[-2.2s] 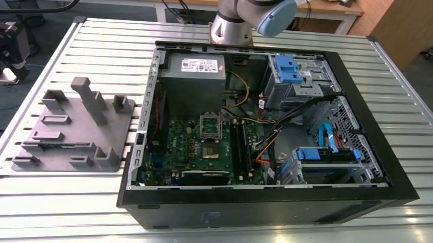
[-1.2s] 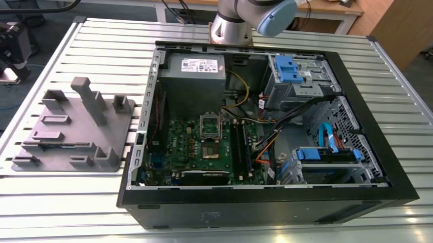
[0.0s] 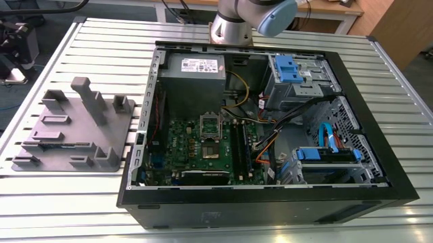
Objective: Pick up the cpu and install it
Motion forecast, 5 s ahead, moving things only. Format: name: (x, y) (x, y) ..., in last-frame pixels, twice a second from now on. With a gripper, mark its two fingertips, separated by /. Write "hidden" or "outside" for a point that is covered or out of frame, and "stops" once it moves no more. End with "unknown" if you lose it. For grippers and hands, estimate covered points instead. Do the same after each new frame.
square silver CPU chip: (16, 76) (20, 76) (25, 76) (29, 76) (32, 76) (33, 76) (34, 76) (36, 76) (39, 76) (43, 76) (47, 76)
gripper: (33, 85)/(11, 85) (37, 85)/(15, 85) (42, 85)/(20, 85) (46, 85)/(24, 85) (49, 85)/(27, 85) (50, 85)/(28, 85) (50, 85)/(28, 85) (52, 85)/(30, 85) (55, 85)/(33, 85) (59, 85)/(37, 85) (63, 85)/(41, 85)

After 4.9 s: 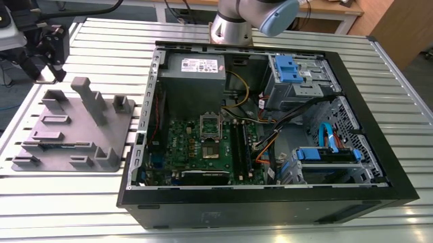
square silver CPU chip: (46, 76) (49, 76) (52, 76) (52, 76) (53, 76) (53, 75) (52, 73) (53, 72) (57, 72) (63, 72) (70, 72)
gripper: (62, 85)/(40, 85) (65, 85)/(43, 85) (68, 85)/(46, 85) (70, 85)/(48, 85) (70, 85)/(48, 85) (69, 83)/(47, 83) (67, 80)/(44, 80) (69, 80)/(46, 80) (73, 80)/(51, 80) (79, 80)/(57, 80) (86, 80)/(64, 80)

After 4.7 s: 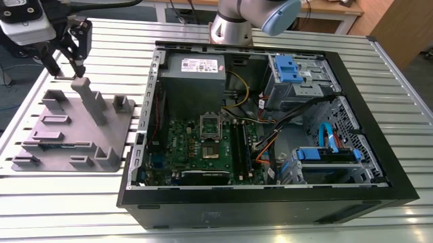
square silver CPU chip: (66, 72) (73, 72) (80, 72) (86, 73) (93, 73) (99, 73) (105, 74) (110, 74) (114, 74) stops
gripper: (82, 80)/(60, 80) (88, 80)/(66, 80) (95, 80)/(74, 80) (102, 81)/(80, 80) (108, 81)/(86, 80) (114, 81)/(92, 80) (120, 81)/(98, 80) (126, 81)/(104, 80) stops

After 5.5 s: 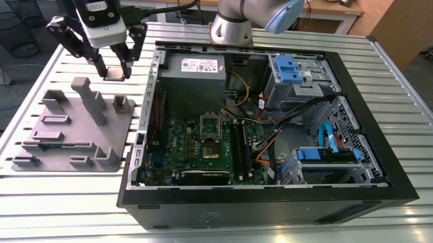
square silver CPU chip: (114, 74) (117, 74) (121, 74) (124, 74) (129, 74) (134, 74) (139, 74) (144, 74) (151, 75) (160, 75) (168, 76)
gripper: (128, 80)/(107, 80) (131, 80)/(109, 80) (134, 81)/(113, 80) (138, 81)/(117, 80) (143, 81)/(122, 80) (147, 81)/(126, 80) (152, 81)/(131, 80) (158, 81)/(137, 80) (164, 81)/(143, 80) (172, 81)/(151, 81) (179, 81)/(159, 81)

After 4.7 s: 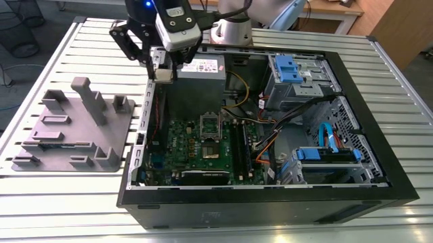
square silver CPU chip: (163, 76) (171, 76) (178, 77) (187, 77) (195, 77) (202, 78) (209, 78) (211, 78) (211, 78) (211, 81) (212, 84)
gripper: (175, 81)/(154, 81) (183, 81)/(162, 81) (190, 82)/(170, 81) (199, 82)/(179, 81) (208, 82)/(188, 82) (215, 82)/(195, 82) (221, 83)/(201, 82) (222, 83)/(203, 82) (222, 83)/(203, 82) (223, 84)/(203, 83) (223, 88)/(203, 88)

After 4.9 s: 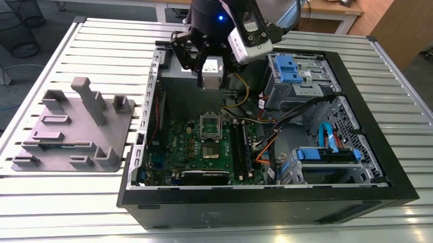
square silver CPU chip: (212, 83) (211, 89) (211, 95) (210, 98) (210, 101) (210, 103) (210, 104) (210, 105) (210, 106) (210, 110) (210, 113)
gripper: (223, 87)/(203, 87) (223, 93)/(203, 93) (222, 98)/(203, 98) (222, 102)/(203, 102) (222, 106)/(203, 106) (222, 109)/(203, 109) (222, 110)/(203, 109) (222, 110)/(203, 110) (222, 110)/(203, 110) (222, 113)/(203, 113) (221, 118)/(203, 117)

